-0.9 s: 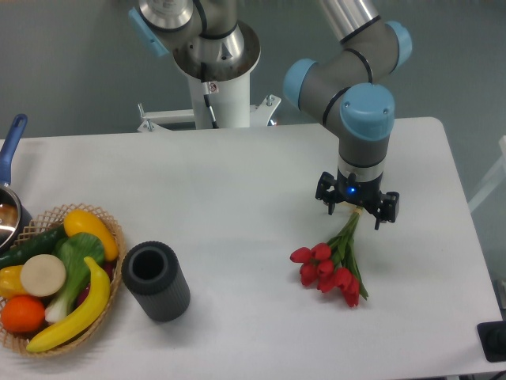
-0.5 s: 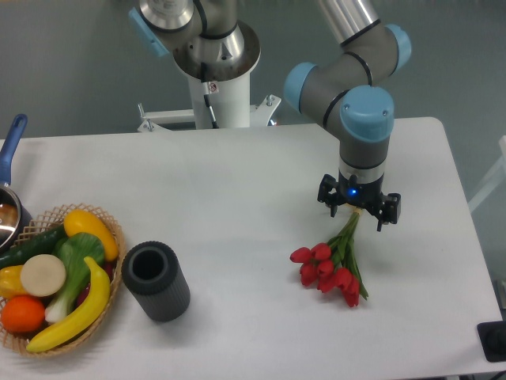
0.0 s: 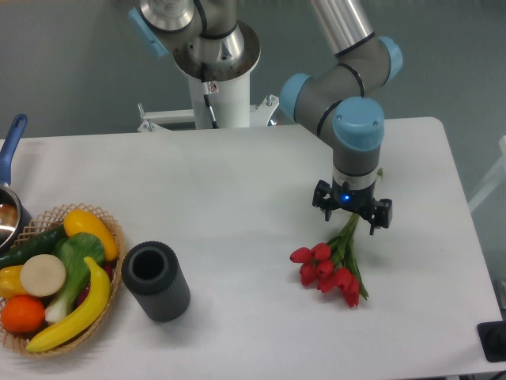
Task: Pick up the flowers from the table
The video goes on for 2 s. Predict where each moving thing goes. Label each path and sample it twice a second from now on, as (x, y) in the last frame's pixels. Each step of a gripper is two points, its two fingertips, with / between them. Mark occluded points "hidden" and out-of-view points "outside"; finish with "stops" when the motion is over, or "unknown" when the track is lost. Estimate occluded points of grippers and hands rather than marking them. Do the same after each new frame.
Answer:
bunch of red tulips: (339, 256) (339, 256) (339, 256) (332, 253) (347, 245)
gripper: (372, 230)/(331, 218) (362, 234)/(323, 220) (357, 241)/(319, 226) (342, 239)/(335, 237) (353, 230)/(353, 230)

